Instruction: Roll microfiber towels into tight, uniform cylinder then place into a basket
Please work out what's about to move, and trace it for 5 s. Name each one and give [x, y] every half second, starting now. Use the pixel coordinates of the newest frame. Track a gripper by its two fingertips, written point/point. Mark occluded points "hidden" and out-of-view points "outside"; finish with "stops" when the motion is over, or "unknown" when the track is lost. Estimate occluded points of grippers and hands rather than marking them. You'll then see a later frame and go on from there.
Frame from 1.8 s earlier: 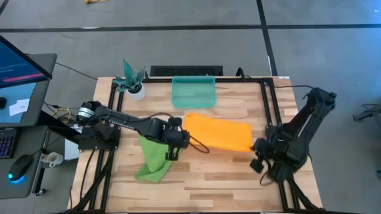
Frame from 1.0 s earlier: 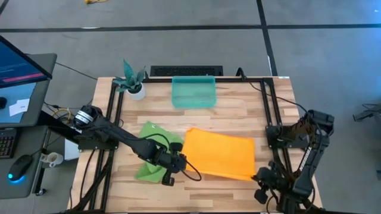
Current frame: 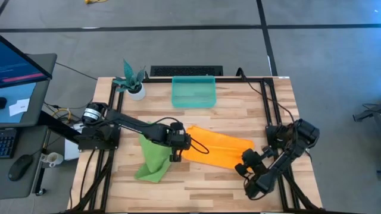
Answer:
robot's left gripper: [182, 143]/[182, 143] [182, 141]/[182, 141] [183, 138]/[183, 141] [183, 139]/[183, 143] [184, 140]/[184, 143] [183, 133]/[184, 136] [184, 138]/[185, 141] [186, 139]/[188, 142] [184, 141]/[186, 144] [186, 143]/[188, 147] [188, 141]/[189, 144]

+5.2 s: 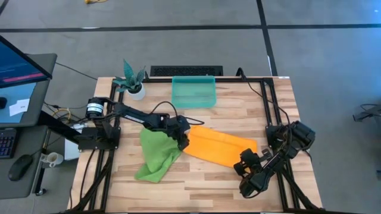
robot's left gripper: [189, 140]/[189, 140] [189, 143]/[189, 143] [187, 142]/[187, 142] [186, 142]/[187, 144] [186, 141]/[187, 144] [186, 141]/[187, 145] [186, 143]/[187, 147] [188, 141]/[189, 143] [189, 138]/[189, 138] [189, 132]/[189, 132] [187, 130]/[187, 130]

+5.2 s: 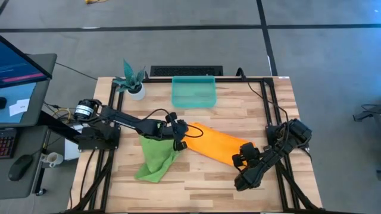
robot's left gripper: [187, 130]/[187, 130] [187, 125]/[188, 128] [191, 135]/[192, 139] [196, 135]/[196, 139] [194, 139]/[194, 144] [202, 142]/[201, 146] [197, 135]/[197, 139] [198, 118]/[199, 122] [206, 139]/[205, 143] [215, 140]/[215, 145] [215, 148]/[215, 152]
robot's right gripper: [252, 146]/[252, 146] [252, 146]/[252, 146] [249, 147]/[253, 146] [244, 143]/[250, 141] [243, 141]/[247, 138] [243, 128]/[247, 126] [238, 122]/[242, 120] [238, 119]/[242, 117] stops

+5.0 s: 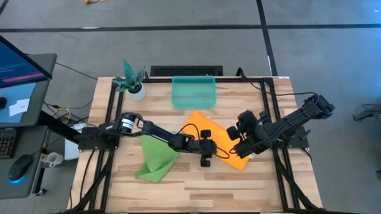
orange microfiber towel: [217, 140] [206, 145] [199, 150] stops
robot's left gripper: [215, 148]/[214, 152] [199, 152]/[197, 154] [188, 155]/[187, 156] [194, 138]/[193, 139] [194, 132]/[194, 133] [201, 133]/[201, 134] [199, 122]/[199, 124] [183, 125]/[183, 127] [176, 126]/[177, 127] [178, 123]/[178, 125] [178, 123]/[179, 125]
robot's right gripper: [238, 117]/[242, 115] [235, 118]/[239, 117] [235, 118]/[239, 117] [235, 119]/[239, 117] [234, 119]/[238, 118] [235, 119]/[239, 117] [230, 122]/[233, 120] [209, 127]/[212, 124] [197, 134]/[199, 131] [196, 132]/[196, 131] [197, 129]/[198, 128]

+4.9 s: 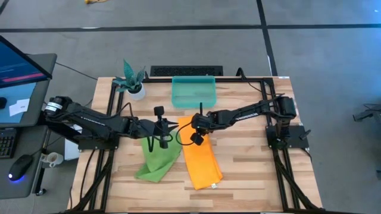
robot's left gripper: [179, 123]/[179, 124] [176, 125]/[176, 126] [172, 139]/[172, 140] [171, 139]/[171, 140] [164, 134]/[164, 135] [160, 128]/[160, 129] [181, 136]/[181, 137] [199, 154]/[199, 155] [198, 173]/[198, 175] [191, 178]/[191, 179] [189, 174]/[188, 175]
robot's right gripper: [197, 129]/[197, 129] [203, 123]/[204, 123] [211, 125]/[211, 124] [212, 123]/[212, 122] [217, 126]/[218, 126] [212, 140]/[212, 139] [214, 157]/[214, 156] [219, 159]/[219, 158] stops

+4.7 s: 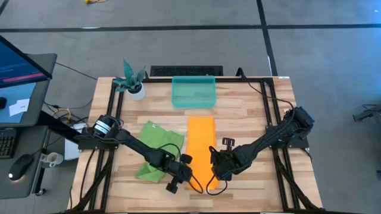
robot's left gripper: [187, 179]/[186, 180] [188, 170]/[188, 172] [182, 180]/[182, 181] [184, 179]/[182, 186] [186, 183]/[183, 190] [191, 187]/[187, 193] [190, 180]/[187, 186] [189, 183]/[189, 183] [189, 188]/[189, 188] [187, 187]/[187, 187] [183, 183]/[183, 183]
robot's right gripper: [220, 158]/[220, 157] [217, 159]/[217, 158] [215, 181]/[215, 180] [214, 188]/[213, 187] [209, 193]/[208, 187] [210, 194]/[209, 185] [211, 190]/[210, 184] [211, 187]/[211, 186] [213, 193]/[213, 192] [214, 197]/[214, 196] [214, 193]/[214, 192]

